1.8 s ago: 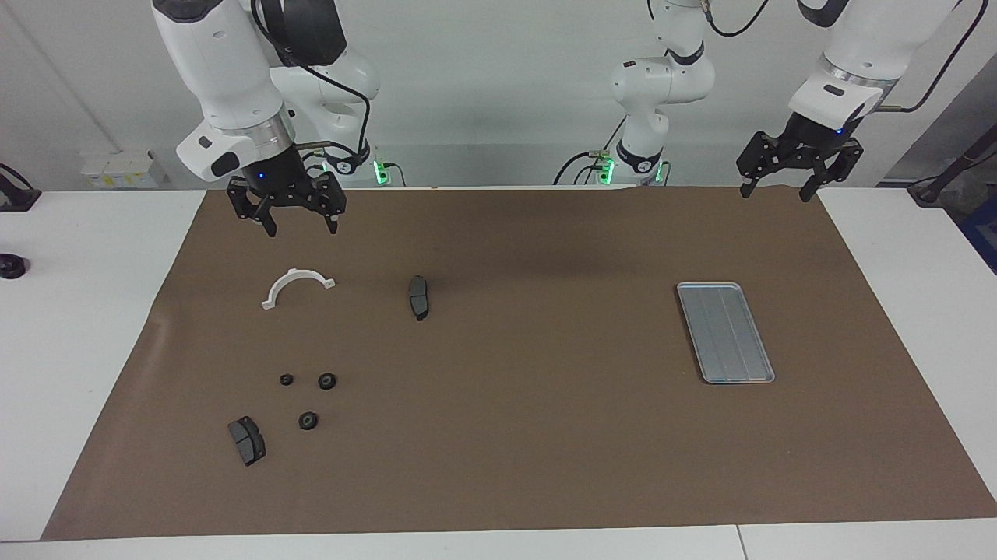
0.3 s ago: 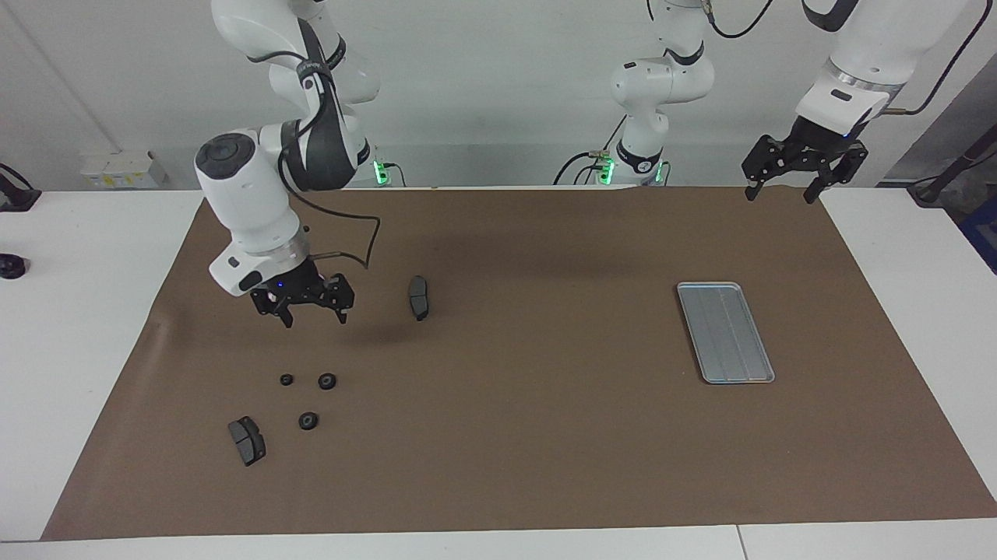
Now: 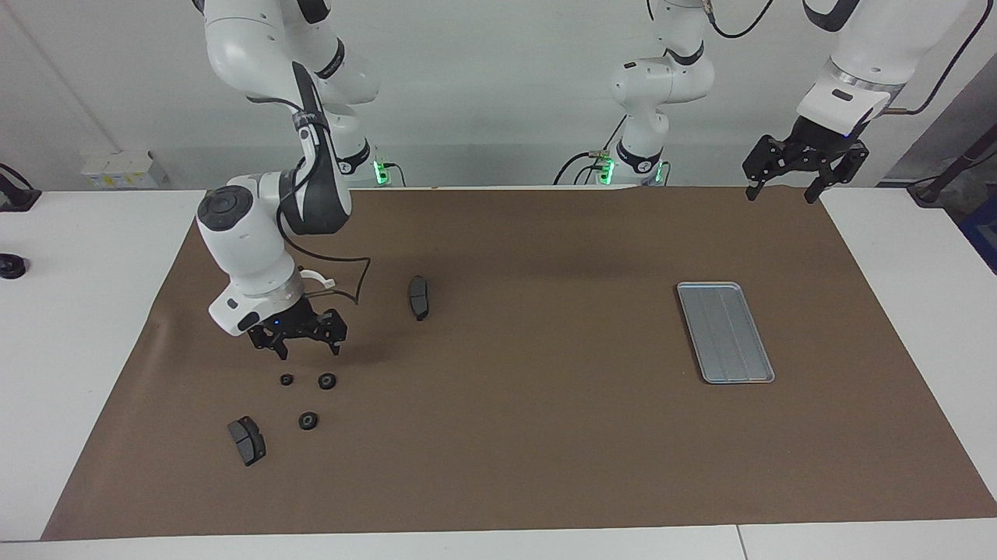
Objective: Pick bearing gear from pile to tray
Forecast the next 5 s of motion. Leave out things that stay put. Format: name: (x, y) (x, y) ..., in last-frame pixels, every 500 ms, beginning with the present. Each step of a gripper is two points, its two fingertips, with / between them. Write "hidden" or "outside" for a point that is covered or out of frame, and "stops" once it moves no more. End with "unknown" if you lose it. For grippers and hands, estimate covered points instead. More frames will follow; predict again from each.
black bearing gear: (327, 381) (327, 381) (327, 381) (324, 381) (354, 374) (457, 349) (552, 329) (578, 341) stops
robot's left gripper: (750, 198)/(805, 200) (751, 198)/(806, 200) (752, 198)/(807, 200) (753, 198)/(807, 200) (751, 198)/(805, 200) (757, 206)/(810, 208) (754, 217)/(805, 216) (734, 261)/(782, 260) (647, 317)/(688, 309) (575, 338)/(612, 325) (563, 344)/(592, 334)
robot's right gripper: (287, 355)/(335, 351) (306, 378)/(347, 373) (308, 381)/(335, 378) (315, 381)/(332, 379) (334, 376)/(352, 372) (461, 347)/(478, 342) (547, 331)/(563, 325) (561, 331)/(593, 320) (497, 362)/(542, 353) (354, 406)/(404, 400) (294, 413)/(338, 408)

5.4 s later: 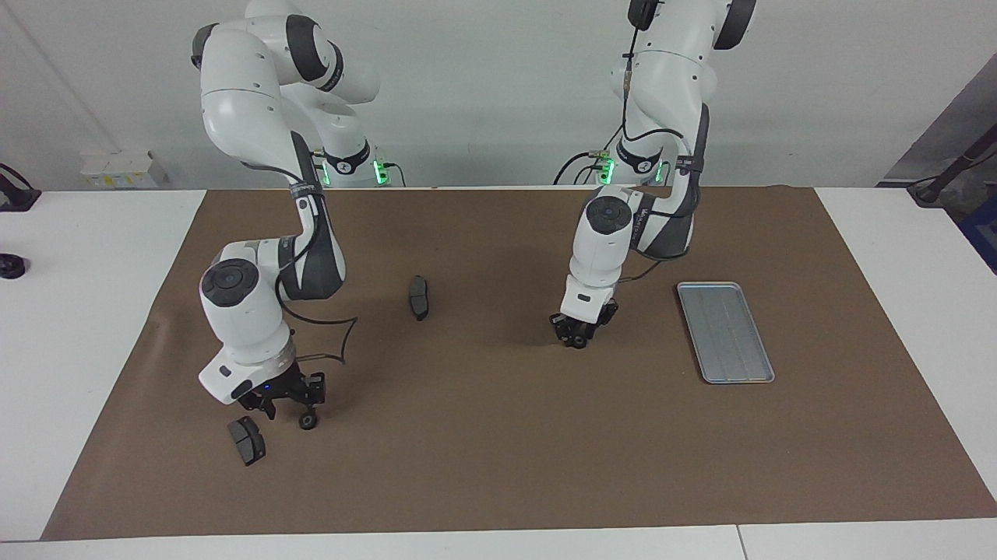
black bearing gear: (578, 341) (609, 341) (709, 316) (721, 313) (706, 317) stops
black bearing gear: (308, 420) (308, 420) (308, 420) (309, 420) (338, 416) (444, 391) (546, 352) (579, 344) stops
robot's left gripper: (566, 344)/(586, 337) (603, 346)/(617, 340) (732, 311)/(747, 308) (707, 311)/(722, 309) (695, 313)/(726, 310) (717, 298)/(760, 294) (713, 276)/(761, 271) (683, 292)/(728, 285) (638, 331)/(678, 319) (558, 347)/(591, 328) (561, 347)/(586, 333)
robot's right gripper: (274, 415)/(312, 411) (288, 419)/(321, 415) (294, 421)/(319, 418) (298, 422)/(316, 420) (312, 424)/(330, 421) (440, 392)/(458, 387) (546, 351)/(562, 344) (571, 333)/(598, 322) (522, 364)/(561, 355) (383, 400)/(425, 395) (275, 407)/(318, 402)

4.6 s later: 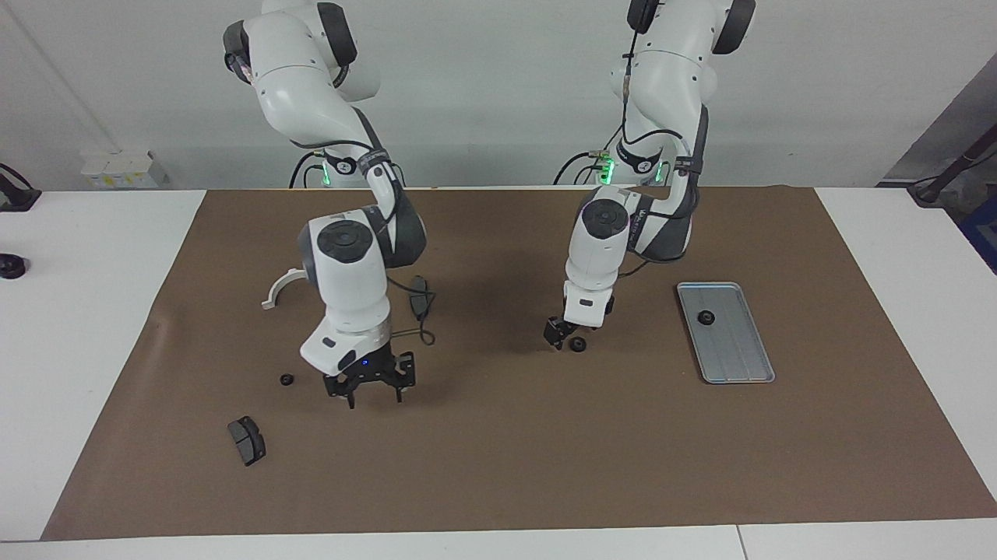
black bearing gear: (576, 344) (576, 344) (576, 344) (587, 345) (641, 332) (711, 313) (732, 309) stops
small black bearing gear: (287, 380) (287, 380) (287, 380) (287, 380) (305, 380) (333, 380) (424, 364) (532, 341) (584, 336) (583, 347) (583, 347)
robot's left gripper: (557, 347)/(589, 328) (562, 347)/(586, 333) (564, 347)/(585, 336) (574, 348)/(587, 341) (663, 322)/(678, 316) (744, 305)/(758, 303) (721, 305)/(737, 303) (723, 304)/(763, 301) (712, 297)/(755, 290) (653, 320)/(692, 309) (571, 344)/(605, 331)
robot's right gripper: (353, 404)/(396, 399) (264, 402)/(306, 399) (271, 385)/(303, 384) (270, 380)/(296, 380) (278, 377)/(291, 377) (299, 380)/(311, 379) (433, 365)/(444, 362) (543, 335)/(553, 330) (576, 337)/(595, 328) (549, 352)/(589, 339) (451, 358)/(500, 352)

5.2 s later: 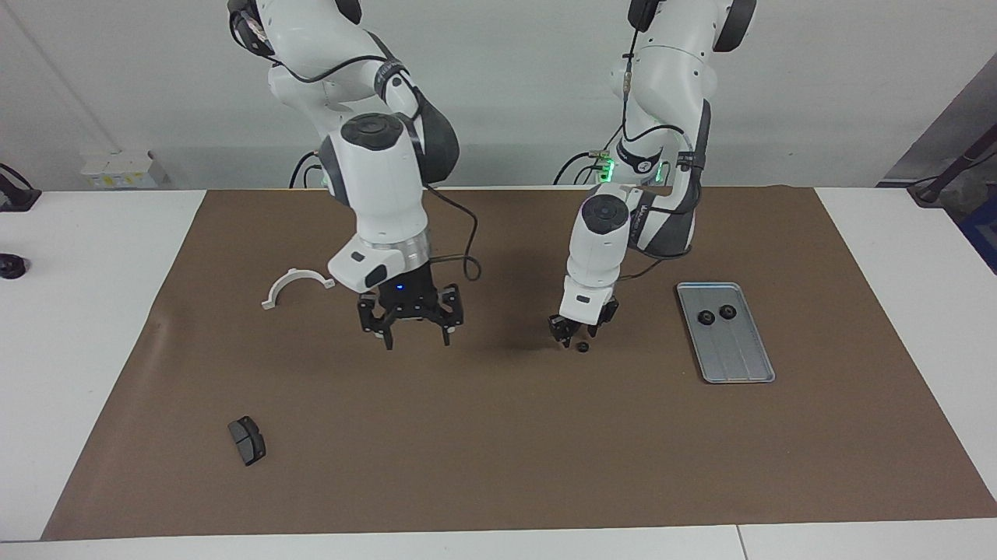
small black bearing gear: (583, 347) (582, 347) (599, 346) (654, 342) (733, 335) stops
robot's left gripper: (564, 345)/(588, 335) (569, 349)/(591, 341) (575, 350)/(584, 346) (626, 349)/(635, 345) (736, 336)/(746, 333) (727, 339)/(738, 337) (711, 339)/(752, 333) (674, 297)/(720, 297) (698, 248)/(747, 246) (718, 214)/(769, 212) (731, 205)/(784, 203)
robot's right gripper: (388, 345)/(440, 342) (279, 288)/(338, 290) (277, 254)/(332, 255) (279, 252)/(333, 254) (263, 249)/(316, 252) (226, 244)/(281, 247) (234, 243)/(289, 245) stops

